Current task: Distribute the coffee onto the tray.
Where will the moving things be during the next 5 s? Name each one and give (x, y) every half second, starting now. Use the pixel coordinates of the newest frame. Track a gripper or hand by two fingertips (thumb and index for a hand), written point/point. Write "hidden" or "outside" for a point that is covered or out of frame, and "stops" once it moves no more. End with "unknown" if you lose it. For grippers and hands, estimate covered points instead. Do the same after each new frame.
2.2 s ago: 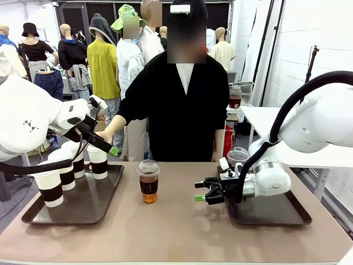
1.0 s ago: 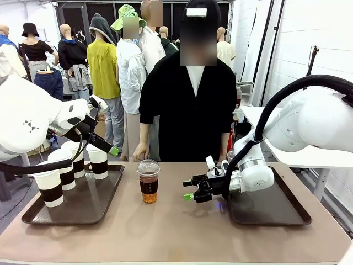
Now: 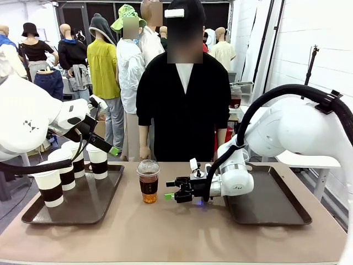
clear lidded cup of iced coffee with black sleeve: (148, 182) (148, 182) (148, 182) (148, 182) (148, 182) (148, 182) (148, 182) (147, 182) (151, 177) (164, 171) (181, 171)
hand on the right: (214, 161)/(216, 166) (207, 160)/(209, 166) outside outside outside outside outside outside outside outside outside
robot's right gripper: (166, 185)/(164, 196) (162, 183)/(161, 194) (159, 179)/(157, 190) (156, 180)/(155, 191) (153, 180)/(151, 191) (149, 180)/(147, 191) (146, 181)/(145, 190) (145, 182)/(144, 189) (145, 178)/(144, 184) (161, 172)/(160, 179) (183, 171)/(183, 178)

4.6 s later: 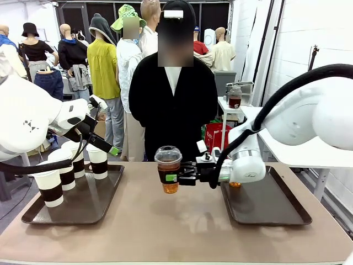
clear lidded cup of iced coffee with black sleeve: (169, 169) (184, 171) (198, 171) (211, 170) (228, 170) (240, 175) (244, 180) (247, 184) (248, 188) stops
robot's right gripper: (166, 170)/(165, 177) (185, 172)/(186, 179) (186, 174)/(186, 181) (204, 172)/(205, 179) (223, 170)/(224, 177) (236, 176)/(237, 183) (239, 184)/(241, 192) (242, 185)/(244, 193) (243, 188)/(245, 196) (243, 188)/(245, 195) (245, 186)/(248, 197)

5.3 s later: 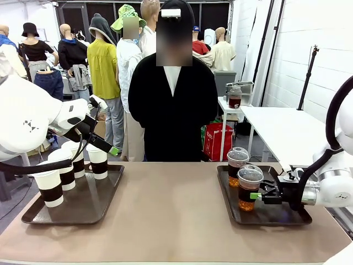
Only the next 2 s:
robot's right gripper: (248, 185)/(250, 195) (258, 187)/(258, 196) (263, 189)/(262, 198) stops

